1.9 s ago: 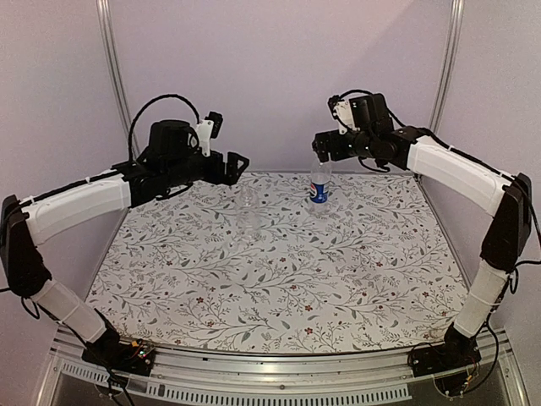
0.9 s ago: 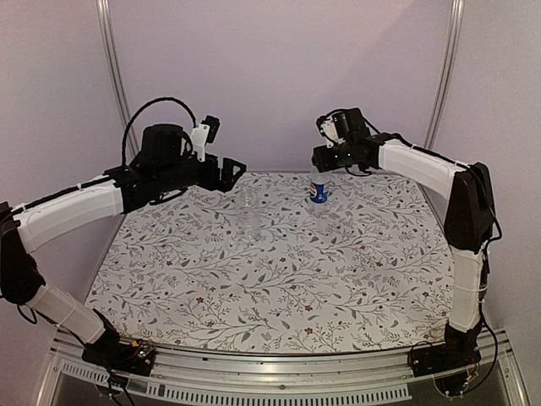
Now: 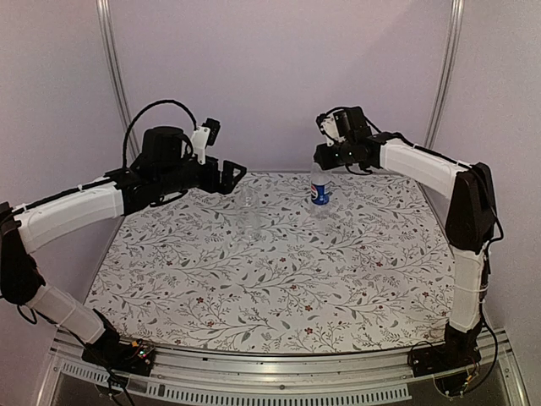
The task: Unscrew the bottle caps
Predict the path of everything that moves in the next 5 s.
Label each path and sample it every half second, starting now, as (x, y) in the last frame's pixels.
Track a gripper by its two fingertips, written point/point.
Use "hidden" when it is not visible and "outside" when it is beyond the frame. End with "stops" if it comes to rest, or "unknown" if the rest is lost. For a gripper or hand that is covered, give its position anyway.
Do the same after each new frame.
clear Pepsi bottle with blue label: (320, 188) (303, 187) (292, 194) (289, 196) (289, 196) (288, 196) (287, 190) (288, 190) (288, 190) (288, 190) (286, 203)
blue bottle cap: hidden (309, 145) (306, 149) (305, 146) (304, 146) (302, 147) (298, 142) (298, 142) (298, 142) (299, 142) (299, 153)
robot's left gripper: (216, 163)/(245, 171) (249, 166)/(271, 185) (278, 178)/(292, 206) (290, 190)/(296, 210) (294, 197)/(296, 206) (293, 197)/(296, 206) (287, 190)/(293, 197) (289, 190)/(295, 197) (290, 191)/(296, 198) (289, 191)/(295, 198) (290, 198)/(295, 205)
robot's right gripper: (318, 157)/(326, 155) (309, 149)/(316, 147) (301, 157)/(303, 153) (300, 152)/(301, 148) (299, 154)/(300, 150) (297, 154)/(302, 146) (297, 134)/(309, 132) (293, 130)/(304, 130) (290, 134)/(298, 134) (289, 139)/(293, 139) (289, 146)/(292, 144)

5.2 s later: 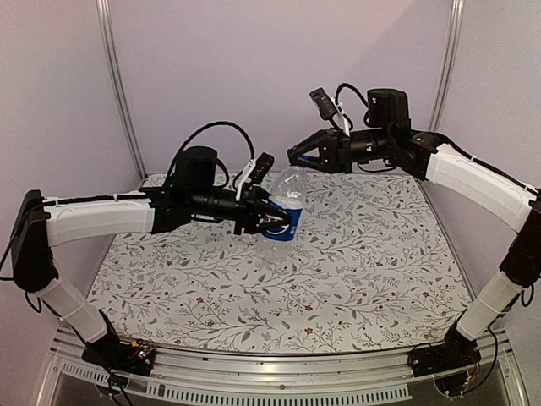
clear Pepsi bottle with blue label: (284, 211) (282, 222) (282, 201) (281, 192) (281, 195) (282, 196) (283, 198) (282, 223) (282, 222) (283, 207) (283, 200)
blue bottle cap: (299, 159) (298, 166) (294, 151) (291, 144) (292, 147) (294, 148) (297, 150) (298, 168) (299, 168) (298, 157) (296, 152)
robot's left gripper: (290, 213)/(290, 221) (288, 221)/(286, 229) (285, 203)/(290, 210) (280, 192)/(288, 198) (281, 196)/(290, 202) (281, 197)/(290, 203) (284, 199)/(291, 206) (289, 224)/(288, 232) (288, 224)/(287, 232) (285, 207)/(290, 214) (283, 199)/(291, 206)
robot's right gripper: (290, 160)/(289, 156) (294, 168)/(287, 160) (294, 135)/(305, 129) (290, 131)/(308, 132) (285, 142)/(298, 142) (285, 146)/(293, 147) (285, 149)/(290, 148) (296, 170)/(291, 164) (301, 175)/(290, 158) (294, 139)/(308, 135) (285, 142)/(302, 143)

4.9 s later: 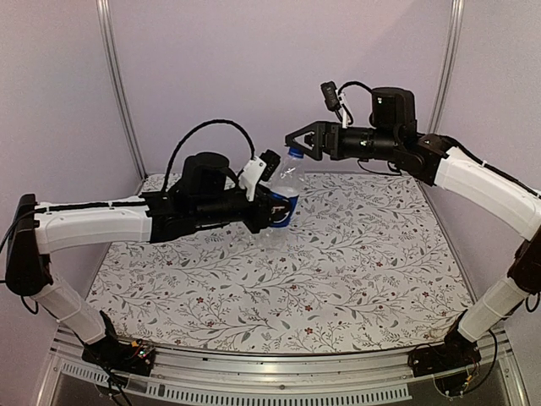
clear Pepsi bottle with blue label: (283, 200) (283, 200) (283, 200) (283, 200) (283, 200) (284, 210) (281, 230) (280, 219) (278, 206) (280, 201) (280, 200)
blue bottle cap: (296, 151) (297, 153) (297, 153) (297, 153) (297, 154) (301, 160) (302, 177) (298, 167) (293, 158) stops
robot's left gripper: (283, 199)/(291, 206) (282, 200)/(290, 207) (282, 200)/(290, 207) (282, 200)/(290, 207) (282, 201)/(290, 208) (287, 210)/(292, 217) (287, 231)/(286, 238) (285, 221)/(286, 228) (280, 208)/(286, 215) (280, 201)/(289, 208) (278, 200)/(287, 207)
robot's right gripper: (286, 140)/(305, 141) (286, 145)/(297, 146) (286, 146)/(294, 147) (286, 147)/(292, 147) (286, 148)/(292, 148) (289, 157)/(290, 154) (298, 174)/(292, 169) (298, 168)/(291, 154) (295, 136)/(310, 134) (284, 142)/(300, 143) (284, 146)/(295, 147)

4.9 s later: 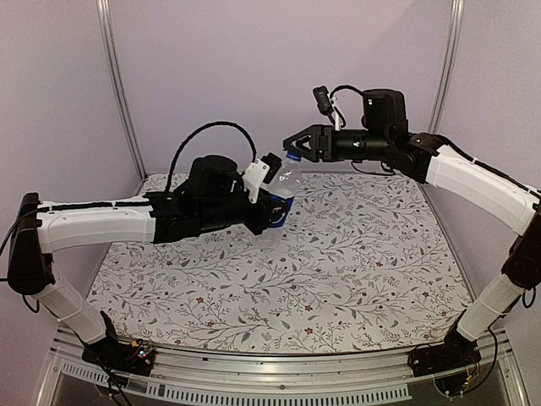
clear Pepsi bottle with blue label: (280, 200) (280, 200) (280, 200) (280, 214) (277, 231) (277, 221) (278, 211) (281, 203) (281, 203) (281, 203) (279, 220)
blue bottle cap: (294, 154) (293, 154) (293, 154) (297, 164) (299, 179) (295, 170) (295, 164) (297, 158) (297, 157) (297, 157) (297, 172)
robot's left gripper: (278, 200)/(287, 207) (278, 200)/(287, 207) (278, 200)/(287, 207) (282, 213)/(288, 220) (283, 232)/(283, 239) (281, 223)/(283, 230) (279, 213)/(285, 219) (282, 206)/(289, 212) (280, 205)/(288, 212) (280, 205)/(288, 212) (282, 221)/(286, 228)
robot's right gripper: (284, 145)/(296, 146) (284, 148)/(292, 149) (285, 149)/(290, 150) (287, 161)/(288, 158) (296, 177)/(291, 172) (293, 175)/(290, 162) (291, 142)/(304, 141) (281, 153)/(297, 154) (284, 154)/(295, 154) (286, 154)/(292, 155) (286, 171)/(287, 167)

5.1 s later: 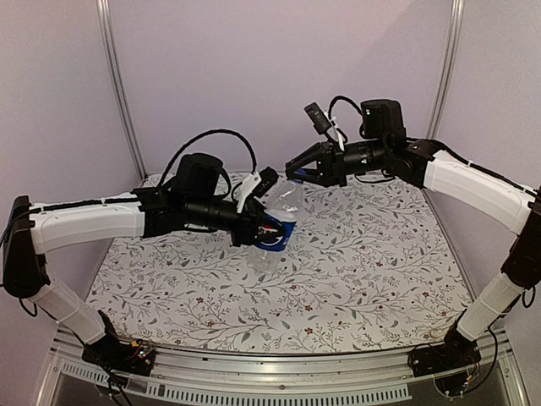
clear Pepsi bottle with blue label: (278, 222) (276, 237) (276, 228) (278, 209) (280, 205) (279, 203) (278, 202) (282, 216) (284, 228) (281, 229) (278, 227)
blue bottle cap: (298, 174) (298, 184) (295, 175) (292, 162) (292, 158) (291, 157) (290, 157) (291, 167) (294, 176) stops
robot's left gripper: (282, 225)/(285, 232) (282, 238)/(281, 245) (281, 229)/(282, 236) (279, 212)/(285, 218) (279, 208)/(287, 214) (277, 206)/(286, 212) (276, 204)/(285, 211) (284, 217)/(290, 225) (289, 232)/(290, 240) (284, 232)/(285, 240) (282, 230)/(284, 237)
robot's right gripper: (287, 175)/(286, 170) (293, 184)/(287, 178) (290, 184)/(286, 166) (290, 147)/(305, 141) (289, 145)/(303, 145) (283, 154)/(295, 154) (285, 155)/(290, 155) (286, 167)/(288, 163) (294, 178)/(290, 172) (298, 181)/(294, 176) (300, 181)/(295, 171)

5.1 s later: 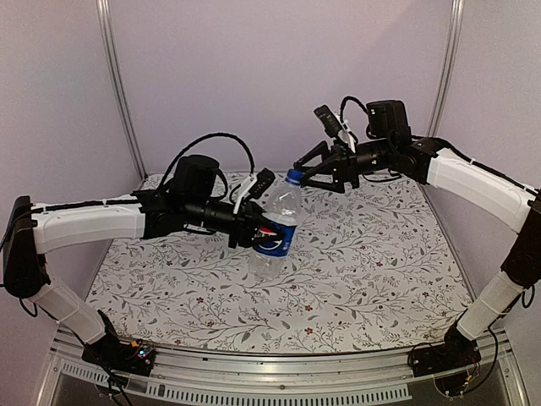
clear Pepsi bottle with blue label: (277, 227) (280, 216) (284, 206) (283, 201) (284, 201) (285, 206) (287, 233) (284, 231) (280, 217) (279, 206) (277, 206)
blue bottle cap: (295, 176) (293, 169) (292, 161) (292, 159) (292, 158) (293, 162) (295, 185) (296, 184) (292, 173) (289, 162) (287, 162)
robot's left gripper: (281, 229)/(283, 235) (279, 215)/(283, 222) (285, 206)/(291, 213) (283, 203)/(291, 209) (283, 202)/(291, 209) (288, 206)/(294, 213) (292, 237)/(292, 245) (289, 234)/(290, 242) (282, 220)/(286, 227) (280, 207)/(287, 214) (277, 206)/(285, 213)
robot's right gripper: (301, 181)/(296, 168) (293, 158)/(304, 148) (283, 137)/(301, 133) (277, 152)/(295, 147) (279, 156)/(289, 153) (280, 160)/(285, 156) (291, 188)/(287, 181) (295, 186)/(290, 173) (285, 155)/(298, 144) (280, 147)/(300, 144) (277, 154)/(294, 151)

